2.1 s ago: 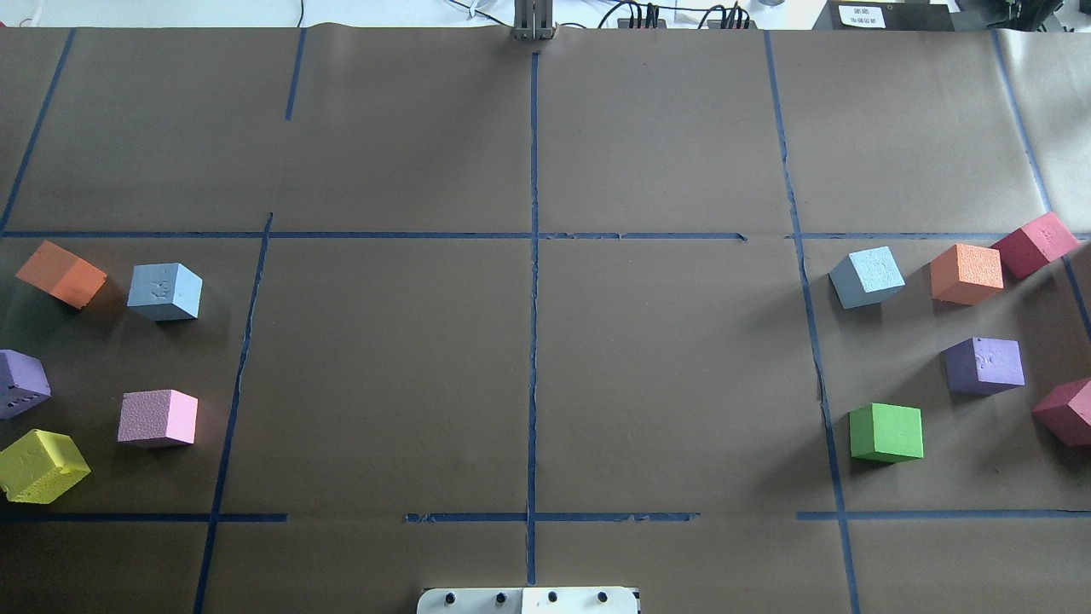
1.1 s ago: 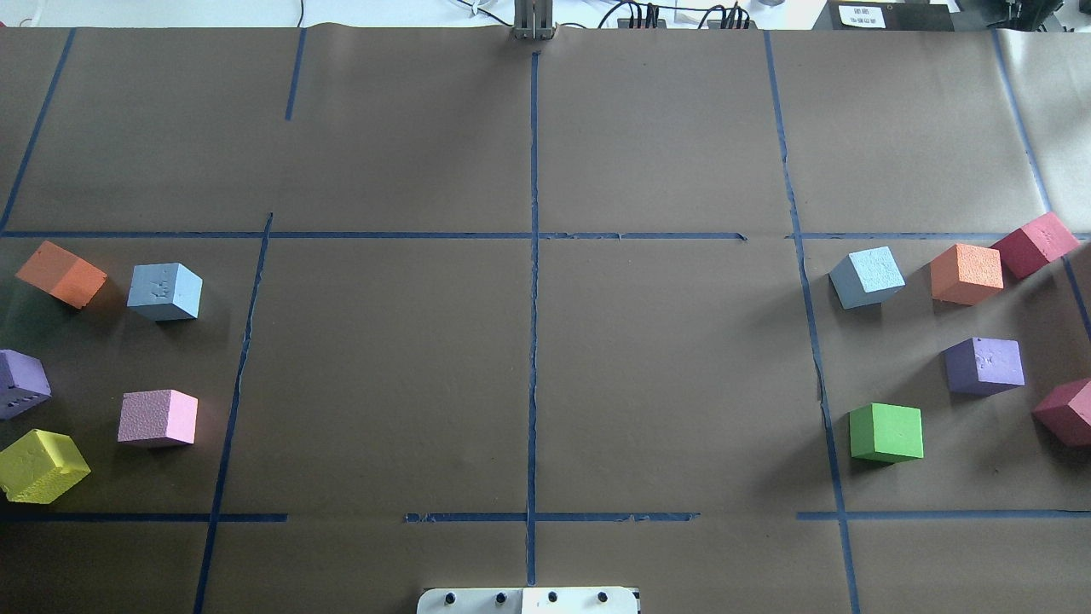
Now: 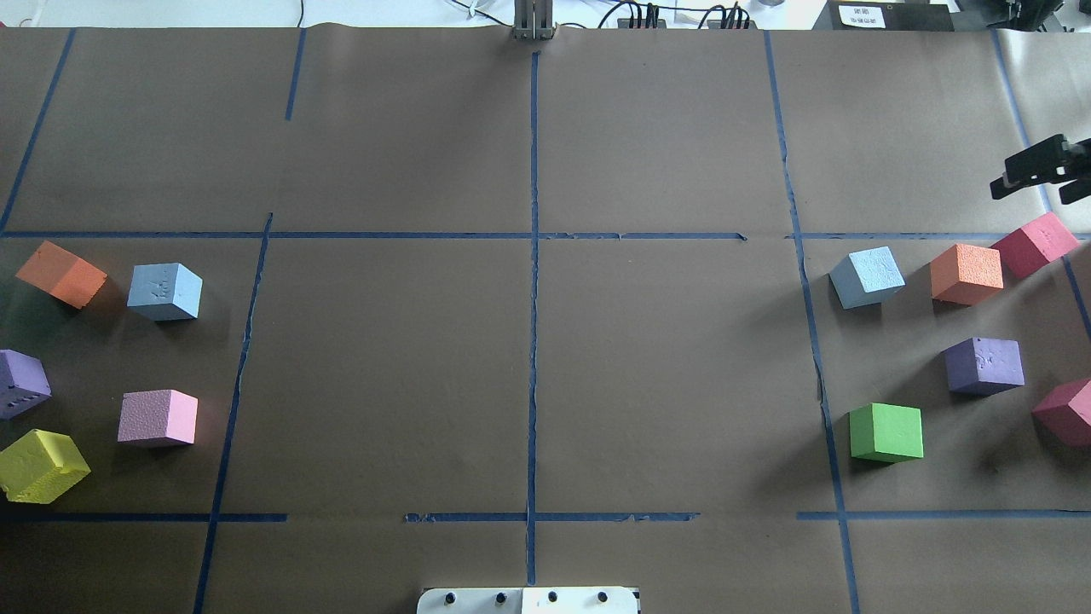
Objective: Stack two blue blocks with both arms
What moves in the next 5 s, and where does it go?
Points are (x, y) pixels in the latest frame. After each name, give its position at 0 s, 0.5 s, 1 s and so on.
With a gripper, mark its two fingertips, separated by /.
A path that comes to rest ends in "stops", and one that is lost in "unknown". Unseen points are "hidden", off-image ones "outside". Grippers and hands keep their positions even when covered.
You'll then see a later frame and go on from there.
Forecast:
light blue block: (866, 278) (866, 278) (866, 278) (866, 278) (862, 275) (832, 266) (747, 255) (613, 283) (551, 303) (540, 305) (540, 303)
robot's right gripper: (998, 193)/(1062, 197) (912, 239)/(975, 236) (859, 272)/(919, 263) (841, 285)/(899, 275) (836, 291)/(887, 281) (828, 270)/(863, 263) (725, 248)/(762, 243) (584, 289)/(622, 288) (530, 314)/(568, 314) (524, 308)/(560, 309) (518, 305)/(560, 306)

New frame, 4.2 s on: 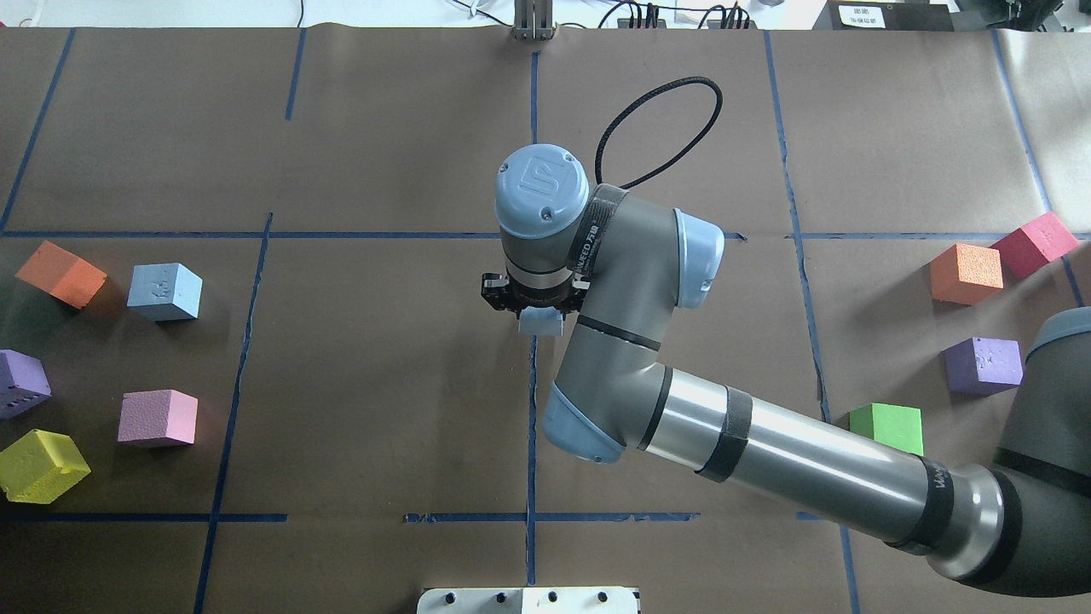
robot's left gripper: outside outside outside outside outside outside/(19, 215) (66, 248)/(135, 246) (118, 278)/(184, 277) (131, 295)/(193, 294) (158, 310)/(199, 310) (189, 287)/(235, 286)
robot's right gripper: (524, 313)/(562, 314) (524, 307)/(560, 308) (508, 300)/(565, 302) (498, 276)/(562, 280) (518, 210)/(587, 221) (616, 154)/(691, 167) (793, 128)/(870, 127) (905, 116)/(981, 110) (932, 105)/(1009, 100) (947, 95)/(1024, 92) (1026, 120)/outside

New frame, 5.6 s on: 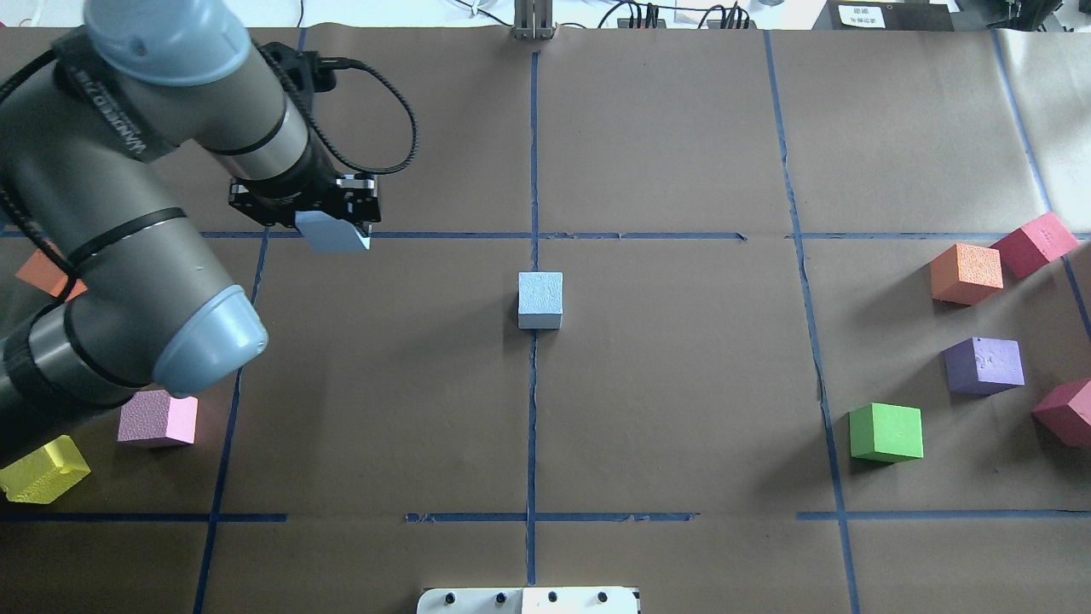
light blue block: (332, 223) (416, 241) (482, 256) (512, 268) (535, 279) stops
robot's left gripper: (318, 232)/(368, 230) (423, 257)/(471, 257) (469, 262)/(515, 264) (499, 271)/(543, 272) (517, 288)/(560, 288) (519, 290)/(563, 288) (519, 290)/(564, 288) (511, 286)/(578, 282) (493, 258)/(567, 251) (344, 223)/(429, 219) (93, 166)/(180, 180)

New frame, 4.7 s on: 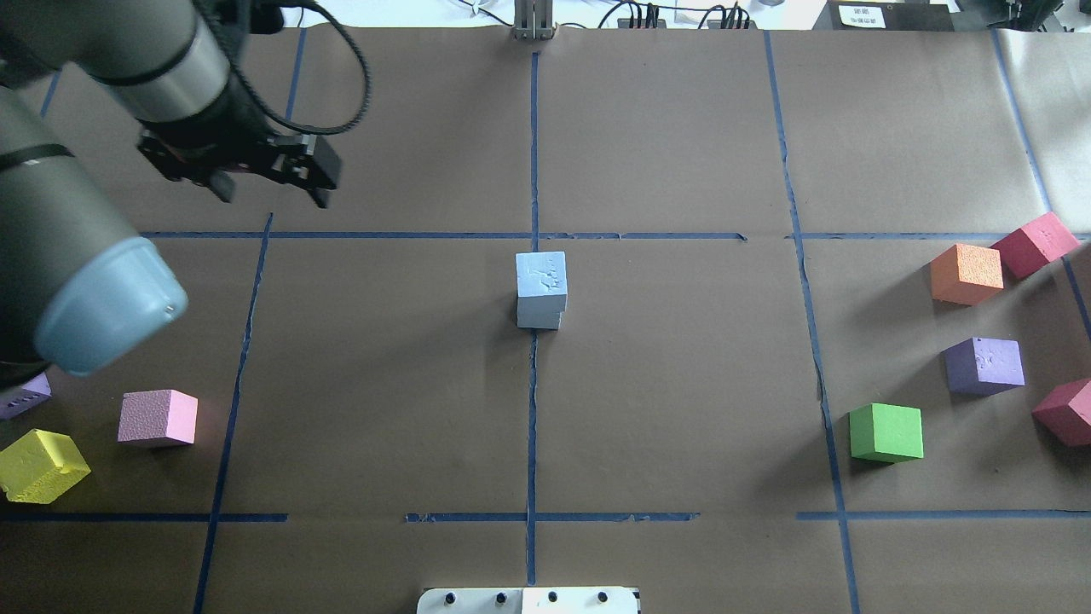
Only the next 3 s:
robot's left gripper: (238, 194)/(325, 199) outside/(56, 173) outside outside outside stops

